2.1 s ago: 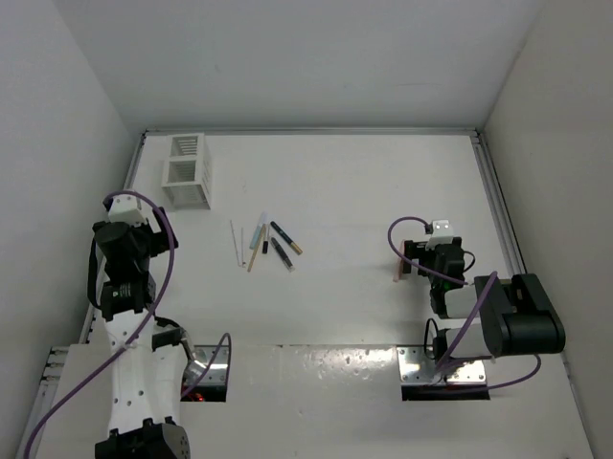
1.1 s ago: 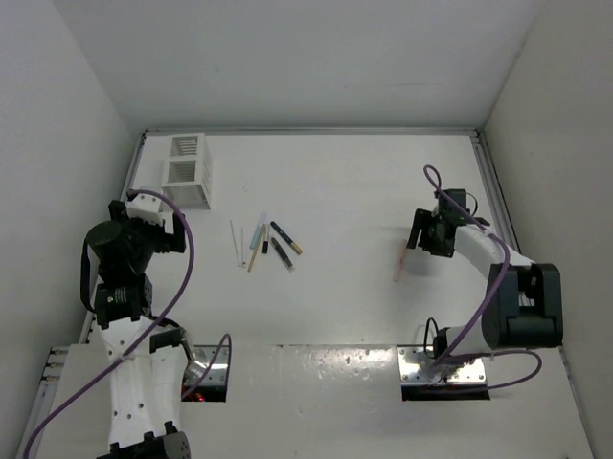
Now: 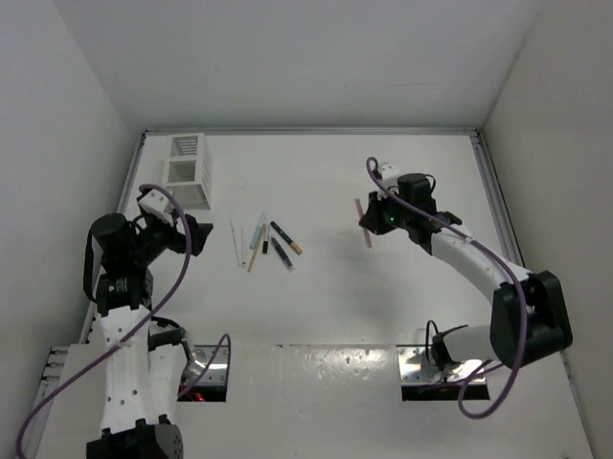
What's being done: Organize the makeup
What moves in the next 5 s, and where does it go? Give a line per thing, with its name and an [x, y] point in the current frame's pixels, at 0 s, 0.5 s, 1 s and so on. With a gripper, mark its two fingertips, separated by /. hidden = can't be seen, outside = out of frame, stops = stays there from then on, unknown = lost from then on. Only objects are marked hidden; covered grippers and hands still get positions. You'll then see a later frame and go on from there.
pink makeup stick: [363, 223] [273, 213] [253, 218] [248, 214] [224, 184] [187, 123] [179, 140] [178, 147] stops
robot's left gripper: [183, 210]/[211, 223] [240, 194]/[253, 211] [246, 196]/[252, 203] [246, 197]/[248, 199] [220, 167]/[223, 168] [185, 107]/[189, 108] [179, 124]/[183, 125] [172, 133]/[189, 136] [155, 115]/[178, 119] [156, 155]/[179, 159] [157, 182]/[181, 186]
robot's right gripper: [362, 221]/[362, 221] [270, 211]/[270, 211] [250, 216]/[250, 215] [247, 217]/[248, 212] [256, 218]/[271, 194] [303, 219]/[323, 202] [302, 228]/[315, 217] [292, 237]/[302, 228] [299, 238]/[305, 233] [293, 243]/[301, 234] [294, 243]/[297, 240]

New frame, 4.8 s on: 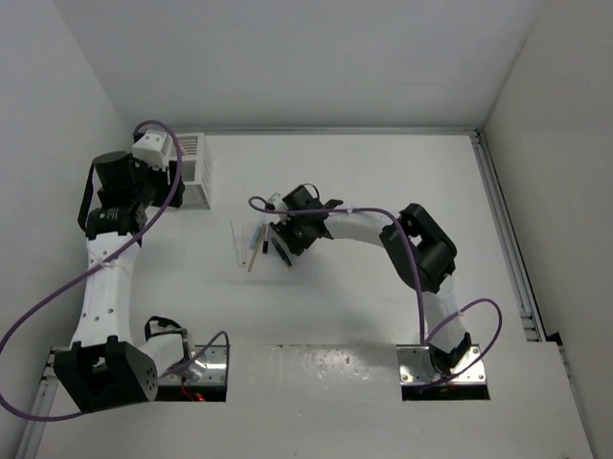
black and gold makeup pen: [284, 238] [291, 235] [273, 208] [254, 207] [236, 206] [219, 188] [194, 159] [178, 140] [182, 146] hidden [183, 146]
robot's left gripper: [157, 180]/[182, 184] [168, 183]/[191, 188] [210, 180]/[229, 196] [208, 177]/[226, 189] [214, 180]/[225, 186] [221, 182]/[223, 183] [182, 129]/[185, 130] [175, 118]/[178, 119] [169, 122]/[196, 129] [225, 145]/[235, 168] [295, 246]/[284, 261]
robot's right gripper: [293, 249]/[300, 243] [300, 238]/[300, 238] [250, 206]/[250, 206] [237, 211]/[237, 211] [234, 205]/[234, 204] [227, 215]/[236, 201] [261, 216]/[283, 196] [351, 235]/[379, 222] [368, 244]/[397, 232] [370, 251]/[400, 240] [367, 271]/[394, 257]

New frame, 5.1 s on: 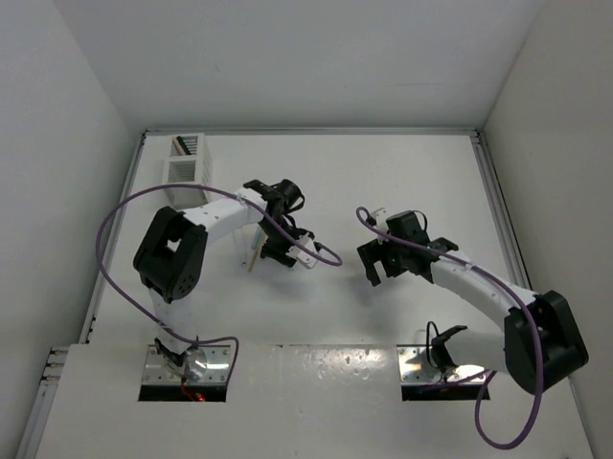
dark gray makeup tube: [282, 253] [282, 253] hidden [173, 108] [179, 107] [191, 132] [191, 146] stops
clear tube with black cap: [265, 244] [265, 244] [256, 244] [261, 246] [267, 247] [278, 250] [289, 253] [305, 256] [321, 259] [340, 262] [362, 266]
robot's left gripper: [295, 249]/[284, 263] [287, 255]/[282, 261] [308, 241]/[305, 245] [240, 123]/[243, 125] [180, 98]/[184, 99] [188, 125]/[192, 125] [174, 136]/[189, 140] [231, 171]/[243, 183] [242, 205]/[253, 212] [250, 206]/[260, 212] [254, 214]/[258, 216]
robot's right gripper: [369, 275]/[396, 261] [371, 275]/[398, 261] [373, 274]/[400, 260] [365, 267]/[393, 254] [348, 246]/[374, 234] [347, 246]/[373, 234] [347, 249]/[374, 236] [357, 252]/[386, 243] [361, 261]/[392, 253] [364, 263]/[394, 255] [368, 273]/[399, 266]

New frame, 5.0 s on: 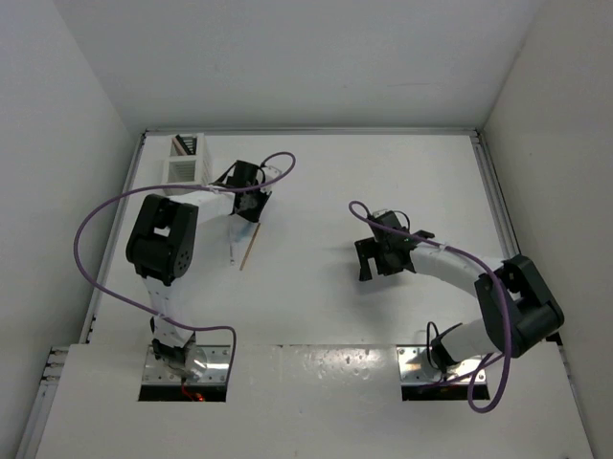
light blue makeup tube: [248, 226] [249, 224] [258, 179] [175, 114] [192, 128] [189, 129] [189, 133] [194, 142] stops
long thin white brush: [230, 242] hidden hidden [149, 226] stops
small white makeup applicator: [231, 247] [193, 250] hidden hidden hidden hidden hidden hidden hidden hidden hidden
robot's left gripper: [254, 213]/[258, 216] [257, 211]/[259, 212] [265, 161]/[267, 163] [180, 95]/[183, 96] [194, 117]/[197, 118] [190, 113]/[193, 114] [192, 117]/[194, 118] [189, 135]/[198, 139] [170, 108]/[186, 113] [96, 133]/[124, 136] [136, 200]/[154, 202]
robot's right gripper: [368, 274]/[399, 266] [373, 275]/[404, 269] [375, 274]/[405, 268] [373, 269]/[403, 261] [375, 270]/[405, 261] [375, 269]/[405, 260] [375, 265]/[405, 255] [374, 263]/[404, 253] [369, 265]/[398, 253] [360, 274]/[387, 261] [354, 266]/[381, 253]

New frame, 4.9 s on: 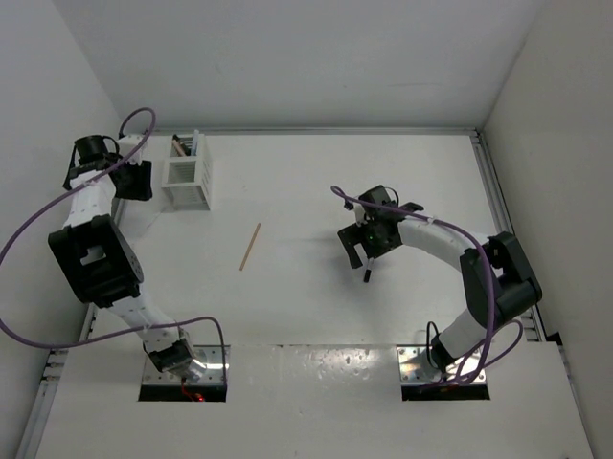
long thin white brush: [149, 226] [149, 226] [149, 223] [149, 222] [146, 219] [118, 185] [155, 143] [179, 140] [190, 160] hidden [193, 168]
small white makeup applicator: hidden hidden hidden [149, 266] [166, 268] [181, 269] [192, 270] [196, 271] stops
robot's left gripper: [133, 191]/[150, 194] [145, 215]/[160, 217] [148, 217]/[155, 218] [149, 218]/[151, 218] [148, 216]/[148, 216] [117, 189]/[118, 189] [139, 127]/[140, 127] [187, 129]/[188, 129] [183, 147]/[196, 153] [164, 133]/[179, 139] [200, 254]/[215, 263]
robot's right gripper: [354, 265]/[380, 252] [355, 267]/[381, 254] [352, 266]/[379, 252] [352, 264]/[378, 250] [352, 264]/[378, 250] [349, 263]/[375, 249] [348, 263]/[374, 249] [348, 265]/[374, 252] [348, 262]/[374, 249] [349, 263]/[376, 250] [356, 276]/[383, 264]

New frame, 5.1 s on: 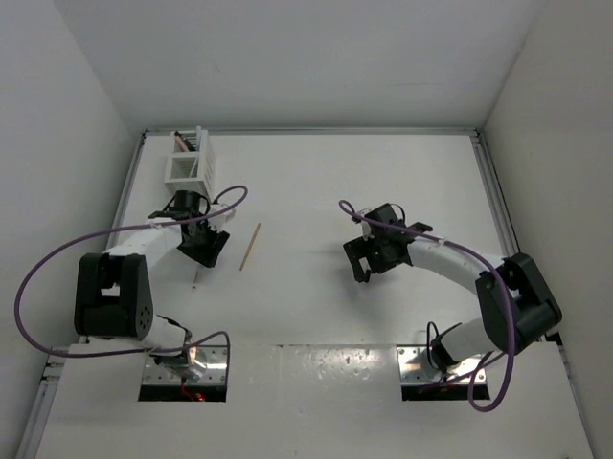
thin gold makeup pencil: [250, 247] [250, 247] [250, 247] [250, 247] [250, 247] [250, 247] [250, 247] [245, 244] [186, 130] [181, 137] [187, 162]
small white makeup applicator: [197, 271] [195, 267] [192, 222] [172, 129] hidden [195, 170] stops
robot's left gripper: [199, 253]/[214, 263] [204, 254]/[204, 254] [212, 205]/[212, 205] [179, 116]/[179, 116] [184, 148]/[187, 149] [194, 139]/[216, 148] [246, 227]/[263, 242] [257, 232]/[257, 232] [215, 112]/[215, 112] [183, 130]/[183, 130] [189, 145]/[189, 145]
robot's right gripper: [357, 277]/[384, 265] [360, 277]/[388, 265] [360, 277]/[389, 265] [353, 267]/[381, 255] [353, 254]/[381, 242] [354, 256]/[381, 245] [361, 257]/[392, 250] [367, 260]/[398, 253] [364, 258]/[395, 250] [359, 242]/[389, 233] [360, 240]/[391, 234]

